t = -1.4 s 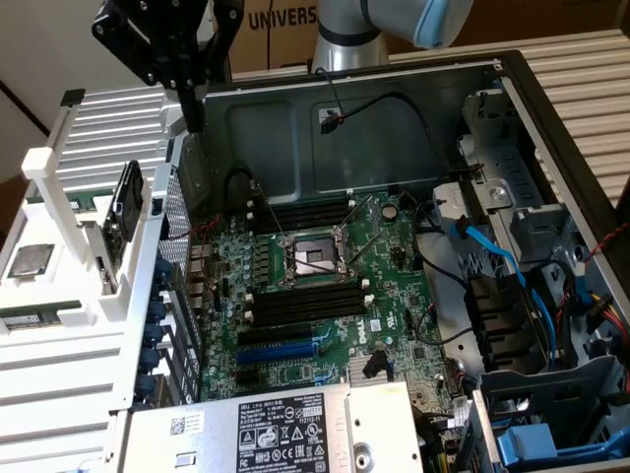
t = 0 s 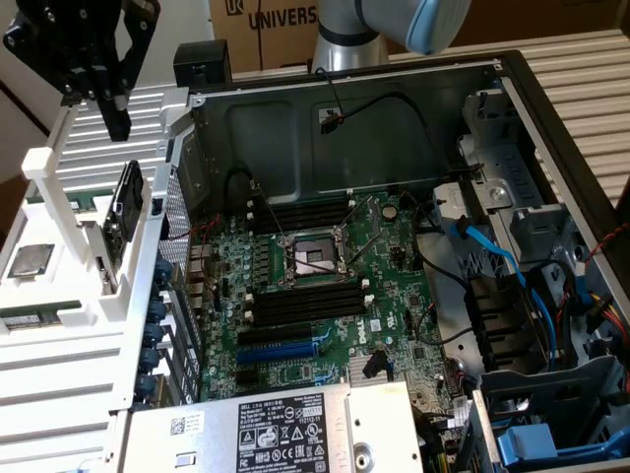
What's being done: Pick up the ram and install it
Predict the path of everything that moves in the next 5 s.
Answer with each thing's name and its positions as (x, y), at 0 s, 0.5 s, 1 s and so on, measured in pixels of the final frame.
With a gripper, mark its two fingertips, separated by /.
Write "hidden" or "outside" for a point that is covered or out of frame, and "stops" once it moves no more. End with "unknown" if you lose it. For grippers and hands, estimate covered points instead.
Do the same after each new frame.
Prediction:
black two-finger gripper: (116, 140)/(123, 139) (93, 143)/(100, 142) (70, 147)/(77, 145) (51, 150)/(58, 148) outside outside outside outside outside outside outside

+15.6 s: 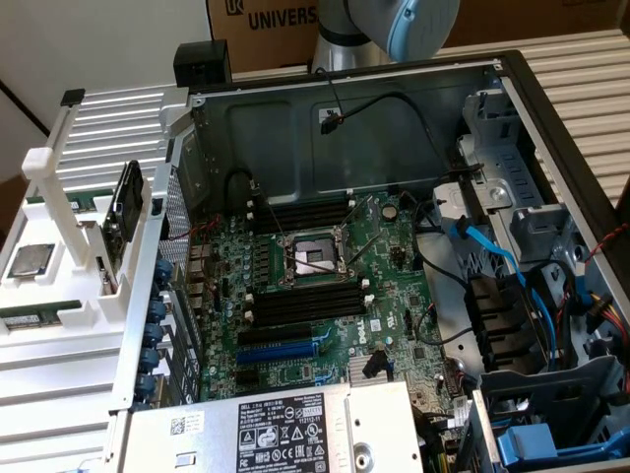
black two-finger gripper: outside outside outside outside outside (9, 241)/(13, 236) (12, 246)/(16, 240) (16, 254)/(20, 248) (20, 263)/(24, 257) (23, 273)/(27, 267) (28, 281)/(32, 275)

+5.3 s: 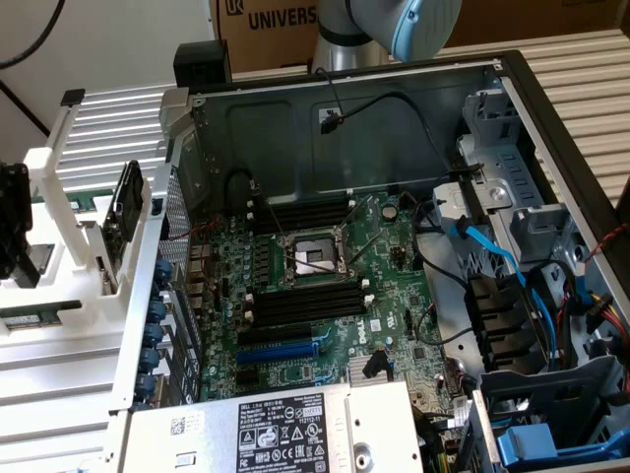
black two-finger gripper: (30, 286)/(34, 280) (32, 290)/(36, 284) (33, 293)/(38, 286) (33, 295)/(38, 285) (32, 297)/(39, 284) (31, 298)/(39, 283) (33, 300)/(40, 284) (34, 302)/(42, 287) (36, 305)/(43, 290) (38, 307)/(45, 292) (39, 310)/(46, 295)

